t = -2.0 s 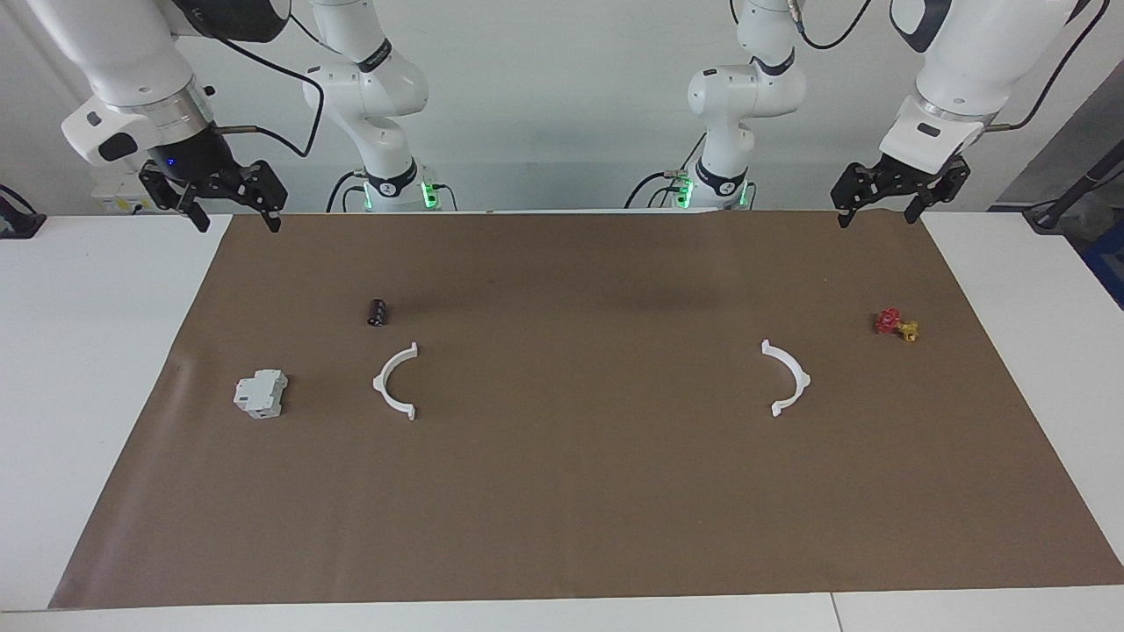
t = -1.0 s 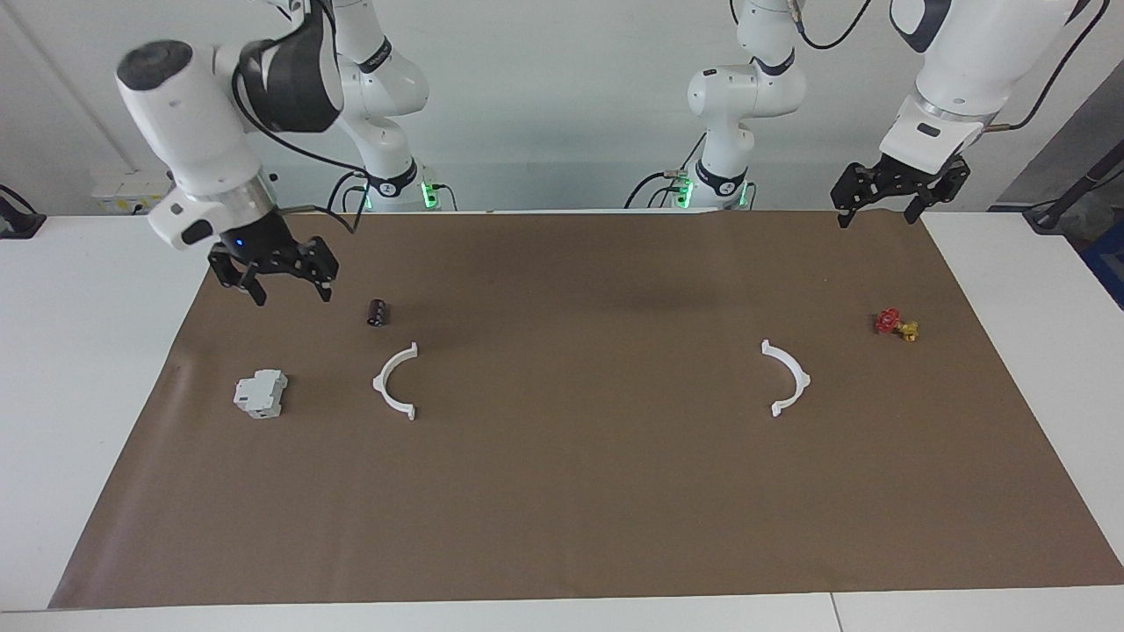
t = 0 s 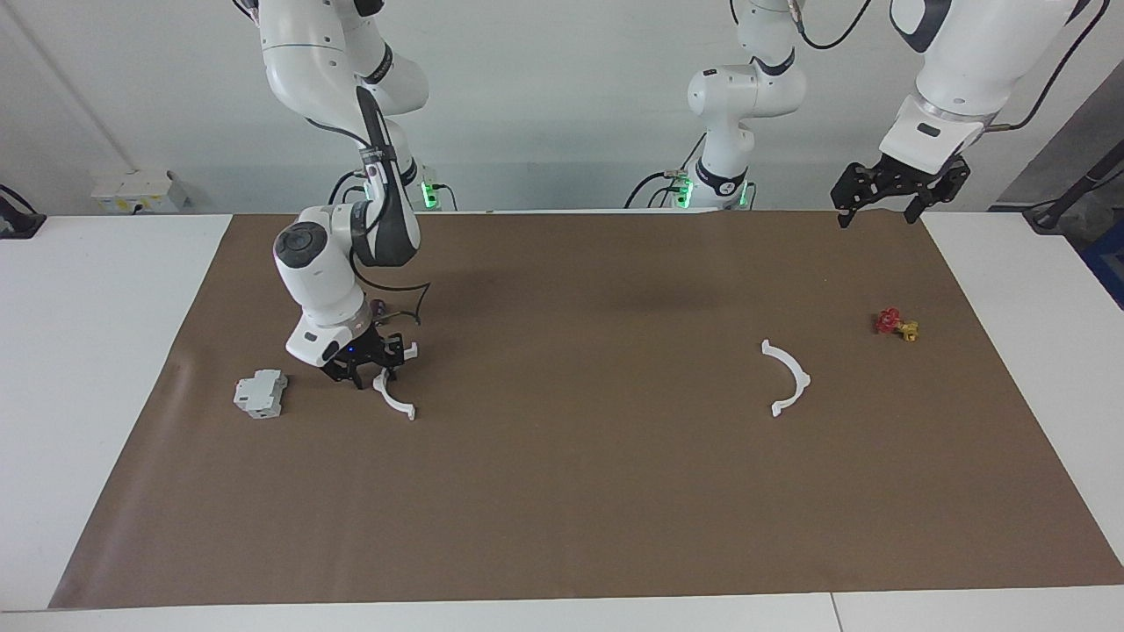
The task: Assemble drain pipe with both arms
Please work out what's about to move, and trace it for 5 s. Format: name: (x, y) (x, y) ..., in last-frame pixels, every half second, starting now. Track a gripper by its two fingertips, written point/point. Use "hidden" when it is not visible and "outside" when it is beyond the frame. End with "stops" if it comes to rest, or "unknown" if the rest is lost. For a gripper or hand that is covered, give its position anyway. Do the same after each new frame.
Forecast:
white half-ring pipe clamp: (395, 381) (430, 371) (477, 358) (555, 357) (576, 358) stops
robot's left gripper: (850, 220)/(912, 215) (850, 220)/(912, 215) (850, 220)/(912, 215) (850, 220)/(912, 215) (854, 220)/(916, 215) (855, 238)/(914, 229) (850, 255)/(907, 244) (834, 285)/(889, 276) (815, 324)/(865, 316) (807, 363)/(849, 349) (791, 370)/(829, 355)
robot's right gripper: (359, 385)/(393, 377) (368, 386)/(379, 383) (458, 358)/(469, 358) (537, 358)/(547, 359) (554, 358)/(564, 359) (553, 359)/(563, 359) (547, 359)/(564, 360) (479, 363)/(528, 371) (321, 328)/(375, 338) (230, 280)/(288, 287) (211, 221)/(275, 226)

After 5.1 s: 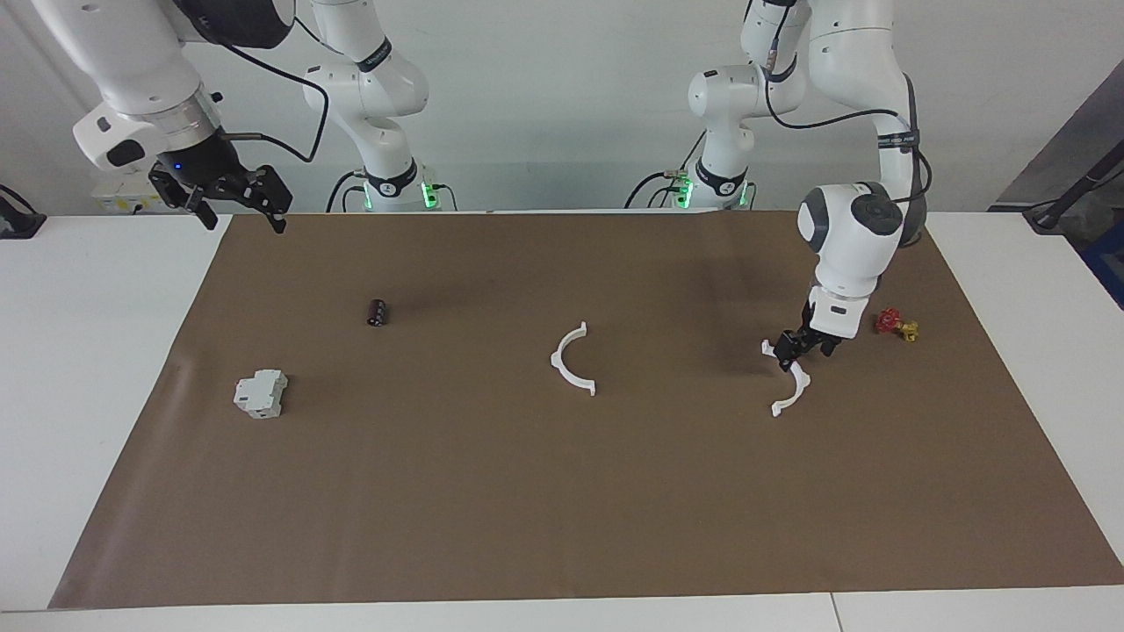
white half-ring pipe clamp: (787, 377) (787, 377) (788, 361) (784, 328) (747, 308) (680, 337) (658, 356) (636, 359) (623, 358) (617, 358) (613, 358)
robot's left gripper: (791, 370)/(829, 355) (787, 375)/(805, 367) (791, 367)/(794, 366) (807, 302)/(811, 300) (755, 294)/(758, 293) (683, 332)/(686, 330) (655, 348)/(657, 346) (641, 349)/(643, 347) (630, 350)/(632, 348) (622, 350)/(625, 349) (618, 349)/(620, 347)

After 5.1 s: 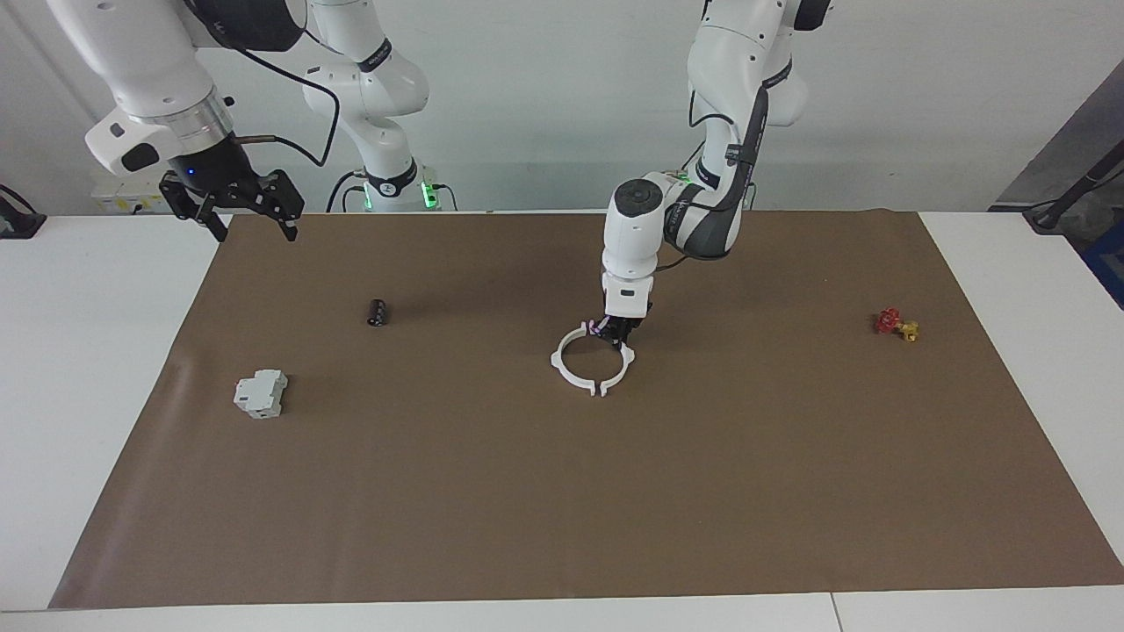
robot's left gripper: (617, 349)/(620, 347) (615, 348)/(617, 346) (615, 348)/(617, 346) (615, 348)/(618, 346) (610, 353)/(626, 343) (602, 355)/(636, 334) (606, 356)/(640, 333) (690, 319)/(732, 296) (825, 277)/(875, 262) (858, 260)/(910, 250) (835, 261)/(889, 252)

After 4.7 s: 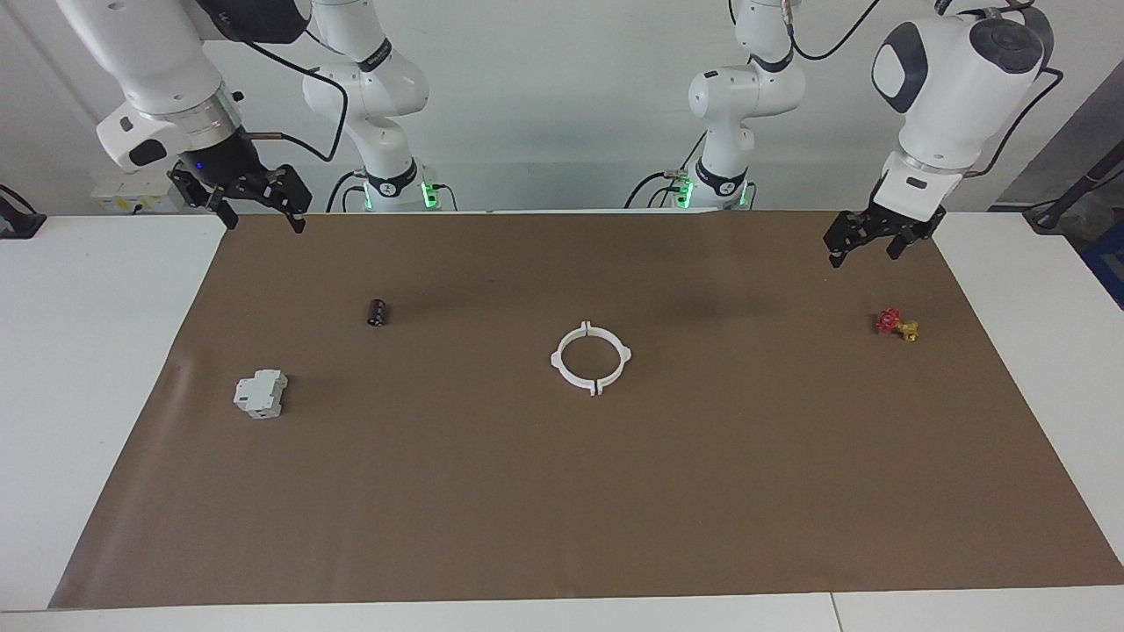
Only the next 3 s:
robot's left gripper: (842, 261)/(896, 252) (837, 255)/(891, 247) (847, 229)/(905, 225) (838, 230)/(897, 227) (839, 229)/(899, 227) (848, 227)/(907, 223) (850, 223)/(909, 220)

